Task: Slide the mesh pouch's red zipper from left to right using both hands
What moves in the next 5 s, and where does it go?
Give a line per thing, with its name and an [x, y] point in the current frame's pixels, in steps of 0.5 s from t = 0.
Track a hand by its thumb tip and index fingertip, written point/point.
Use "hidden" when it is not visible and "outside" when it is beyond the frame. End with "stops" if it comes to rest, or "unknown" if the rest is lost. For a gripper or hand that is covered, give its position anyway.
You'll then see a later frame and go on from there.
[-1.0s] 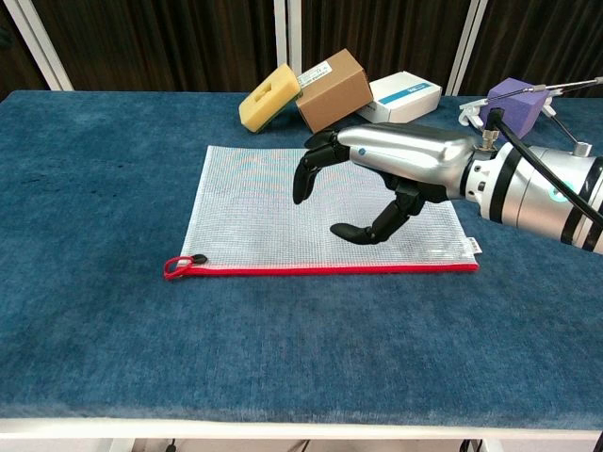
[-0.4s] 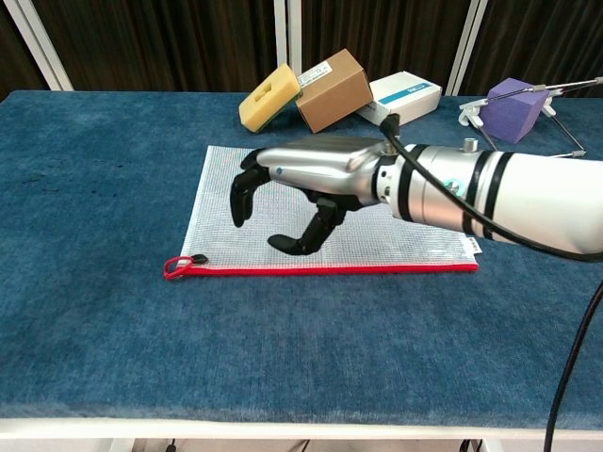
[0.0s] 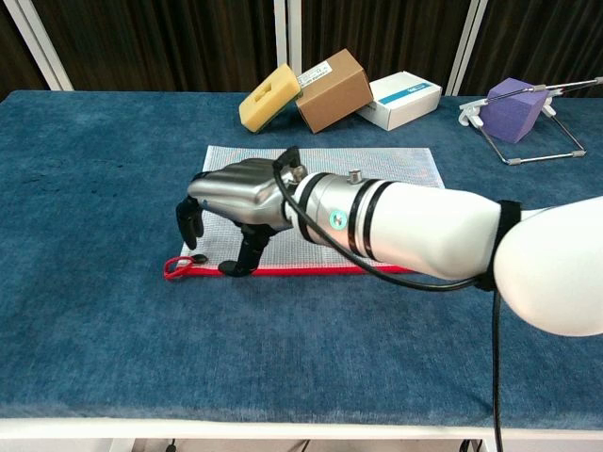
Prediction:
left robot hand: outside outside outside outside outside [82, 202]/[114, 153] [180, 219]/[204, 180] [210, 230]/[227, 200] [220, 233]/[227, 217] [216, 222]/[218, 213] [215, 201]/[210, 189]
right robot hand: [221, 267]/[192, 247] [200, 272]/[180, 256] [185, 278]/[176, 268] [181, 285]/[181, 279] [199, 257]/[196, 251] [204, 205]/[202, 199] [213, 179]/[208, 173] [209, 177]/[205, 170] [209, 180]/[204, 174] [236, 193]/[233, 186] [240, 202]/[236, 196]

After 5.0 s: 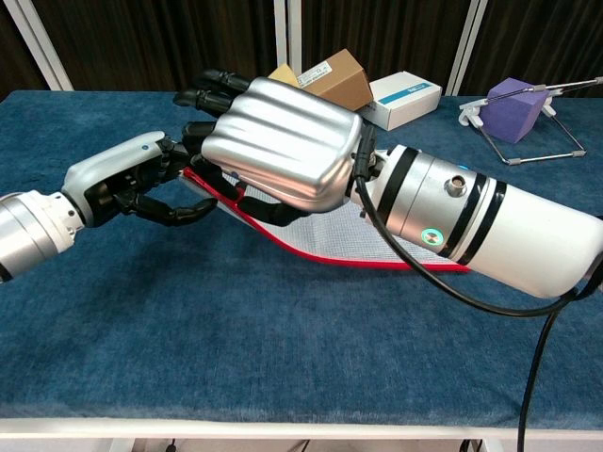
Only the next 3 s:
white mesh pouch with red zipper: [318, 201] [311, 196] [297, 192] [277, 184] [276, 184] [281, 212] [280, 214]
left robot hand: [215, 201]/[210, 189] [201, 184]/[198, 170] [182, 171]/[180, 157] [146, 173]/[143, 160] [135, 181]/[132, 167] [123, 230]/[146, 160] outside
right robot hand: [240, 202]/[236, 196] [249, 196]/[245, 190] [296, 207]/[292, 201] [435, 228]/[432, 221] [507, 241]/[503, 233] [523, 263]/[448, 151] outside

